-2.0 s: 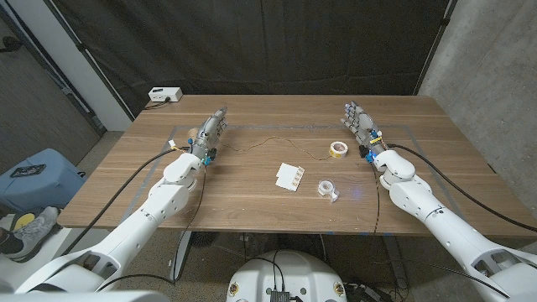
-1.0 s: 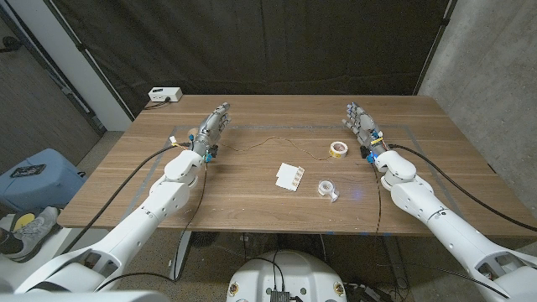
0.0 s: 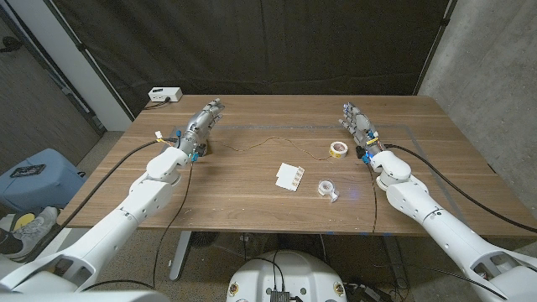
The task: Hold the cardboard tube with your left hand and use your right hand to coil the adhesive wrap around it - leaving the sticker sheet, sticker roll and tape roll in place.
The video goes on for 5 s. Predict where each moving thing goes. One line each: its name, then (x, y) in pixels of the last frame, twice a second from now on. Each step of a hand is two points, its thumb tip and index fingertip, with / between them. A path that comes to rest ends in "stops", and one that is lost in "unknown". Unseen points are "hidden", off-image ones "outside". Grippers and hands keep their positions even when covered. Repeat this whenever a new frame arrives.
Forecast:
left robot hand: (221, 116)/(219, 99) (219, 113)/(220, 97) (217, 112)/(219, 95) (216, 111)/(218, 93) (216, 109)/(218, 93) (215, 109)/(219, 93) (215, 110)/(221, 94) (213, 113)/(221, 97) (212, 117)/(222, 102) (210, 119)/(222, 104) (206, 120)/(220, 104)

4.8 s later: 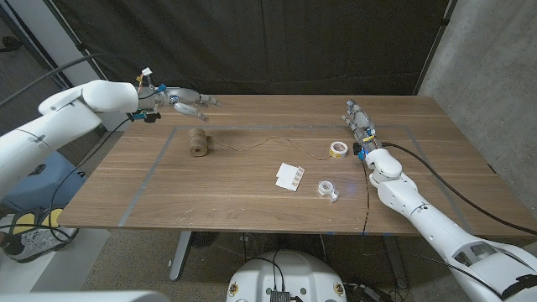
left robot hand: (207, 120)/(221, 104) (204, 121)/(220, 105) (203, 123)/(221, 107) (201, 127)/(220, 113) (198, 131)/(219, 119) (193, 135)/(215, 125) (187, 139)/(211, 130) (182, 143)/(207, 135) (176, 142)/(203, 134) stops
right robot hand: (342, 116)/(351, 100) (342, 116)/(350, 100) (342, 116)/(351, 100) (344, 117)/(353, 101) (346, 119)/(354, 103) (346, 121)/(355, 105) (346, 122)/(354, 106) (345, 124)/(353, 108) (342, 127)/(351, 111) stops

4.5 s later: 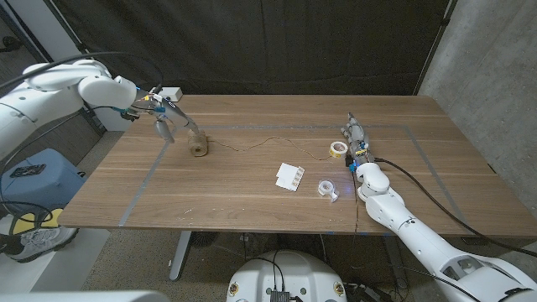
left robot hand: (173, 143)/(200, 135) (173, 141)/(200, 134) (174, 139)/(200, 133) (175, 138)/(200, 132) (177, 138)/(203, 132) (181, 138)/(205, 132) stops

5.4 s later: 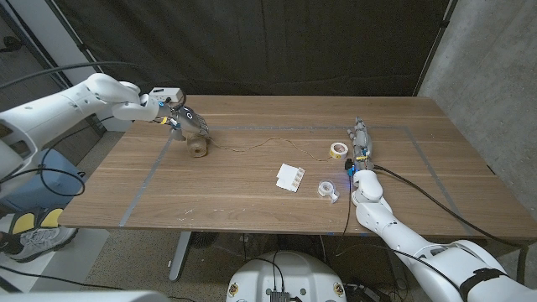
left robot hand: (183, 140)/(208, 138) (184, 140)/(208, 137) (185, 140)/(207, 136) (185, 142)/(206, 136) (185, 144)/(206, 137) (185, 145)/(206, 138) (185, 145)/(207, 137) (186, 145)/(207, 137) (186, 145)/(207, 136) (191, 146)/(212, 136) (195, 147)/(215, 135)

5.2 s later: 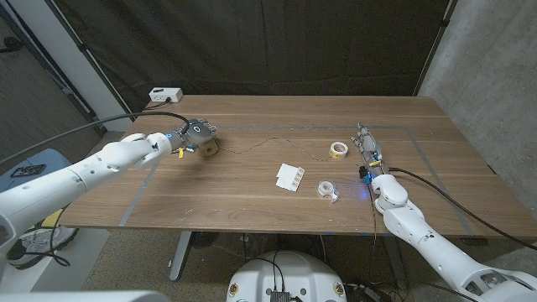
brown twine spool: (206, 142) (208, 143) (214, 143) (220, 143) (225, 142) (228, 141) (231, 142) (233, 145) (236, 146) stops
left robot hand: (196, 148)/(216, 134) (200, 148)/(218, 134) (207, 148)/(222, 134) (213, 148)/(226, 133) (218, 149)/(228, 131) (221, 150)/(229, 130) (223, 150)/(231, 131) (226, 149)/(232, 133) (228, 150)/(234, 135) (229, 151)/(236, 134) (233, 152)/(238, 134)

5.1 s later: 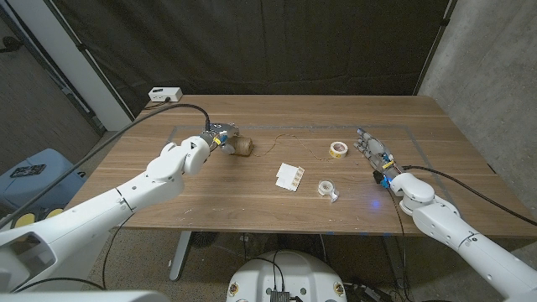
brown twine spool: (237, 146) (237, 146) (237, 146) (237, 146) (240, 141) (244, 136) (248, 132) (251, 128) (254, 123) (257, 120) (259, 117)
left robot hand: (233, 152)/(238, 134) (235, 153)/(239, 135) (235, 153)/(239, 135) (235, 153)/(239, 135) (236, 148)/(241, 130) (240, 142)/(245, 125) (243, 138)/(249, 121) (246, 134)/(251, 117) (249, 130)/(254, 113) (251, 127)/(256, 109) (253, 125)/(258, 107)
right robot hand: (354, 144)/(359, 129) (355, 145)/(359, 130) (355, 145)/(360, 129) (355, 144)/(360, 128) (356, 144)/(360, 128) (357, 141)/(361, 124) (356, 135)/(360, 118) (353, 127)/(356, 110) (350, 118)/(352, 102) (345, 114)/(347, 98) (341, 112)/(342, 96)

